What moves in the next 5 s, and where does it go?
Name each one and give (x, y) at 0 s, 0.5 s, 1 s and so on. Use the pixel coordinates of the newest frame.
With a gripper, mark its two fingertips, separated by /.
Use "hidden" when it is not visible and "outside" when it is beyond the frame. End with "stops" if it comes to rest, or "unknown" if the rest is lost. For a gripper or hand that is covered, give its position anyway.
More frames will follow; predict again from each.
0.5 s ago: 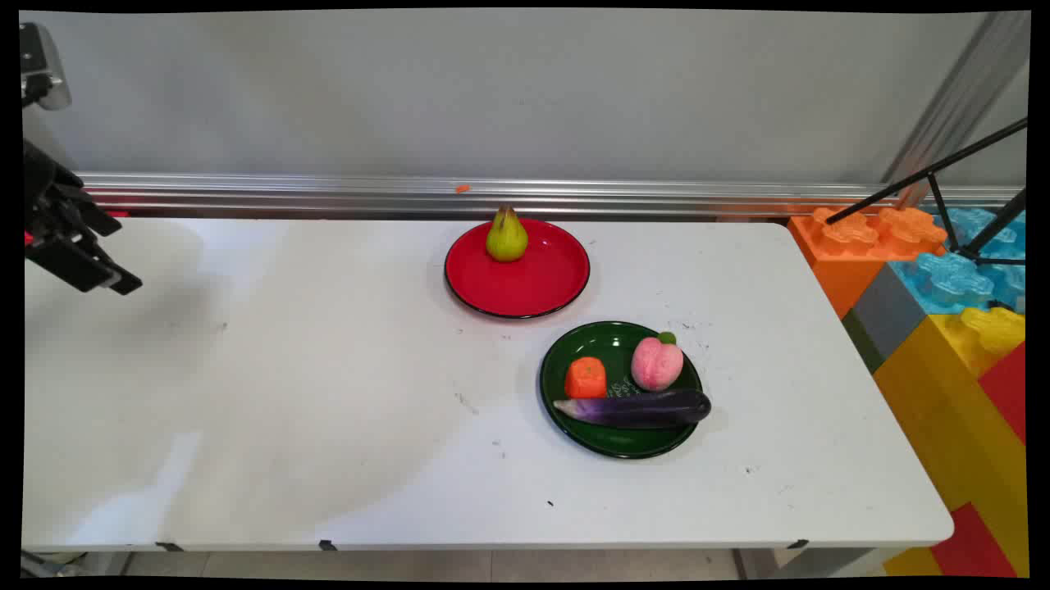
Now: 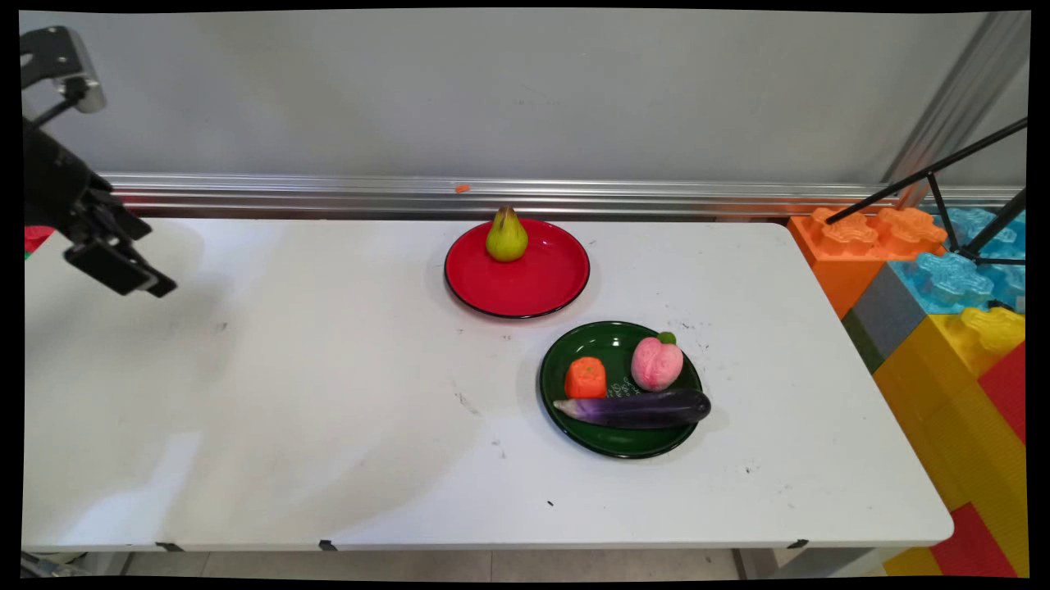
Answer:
black robot gripper: (167, 292)/(146, 231) (295, 307)/(277, 254) (423, 322)/(409, 277) (543, 335)/(528, 289) (586, 346)/(577, 303) (600, 364)/(593, 322) (590, 386)/(588, 339) (587, 404)/(587, 347) stops

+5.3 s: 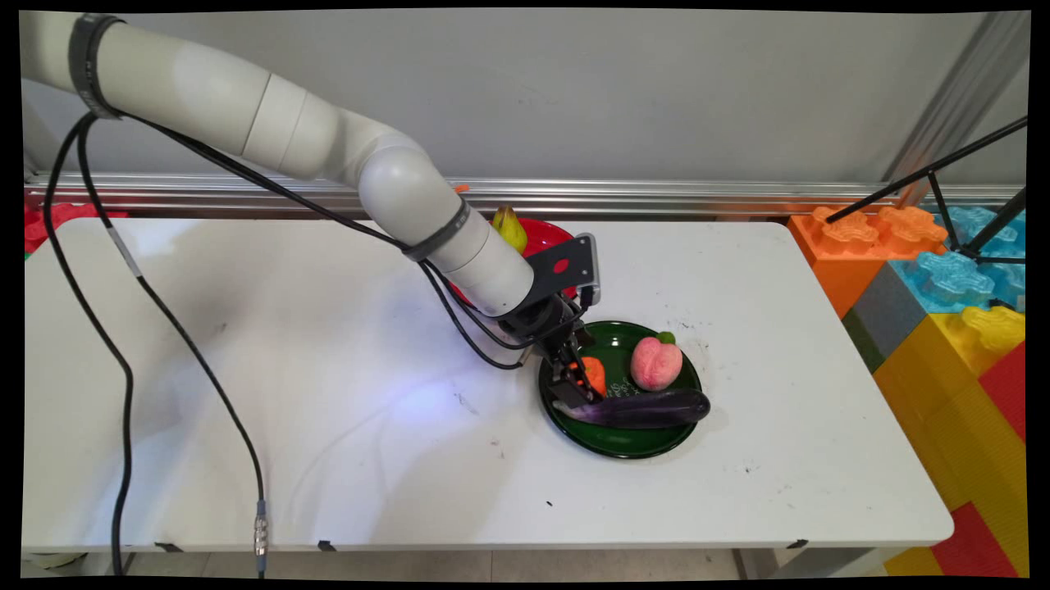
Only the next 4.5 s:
orange carrot piece: (586, 380) (584, 375) (577, 375) (587, 361) (591, 330) (549, 296) (498, 293) (464, 303) (464, 328) (466, 341)
black robot gripper: (589, 403)/(589, 352) (592, 388)/(592, 360) (586, 387)/(586, 359) (597, 370)/(596, 343) (603, 336)/(599, 311) (559, 302)/(555, 276) (505, 300)/(504, 274) (469, 309)/(471, 282) (469, 334)/(473, 304) (469, 347)/(476, 315)

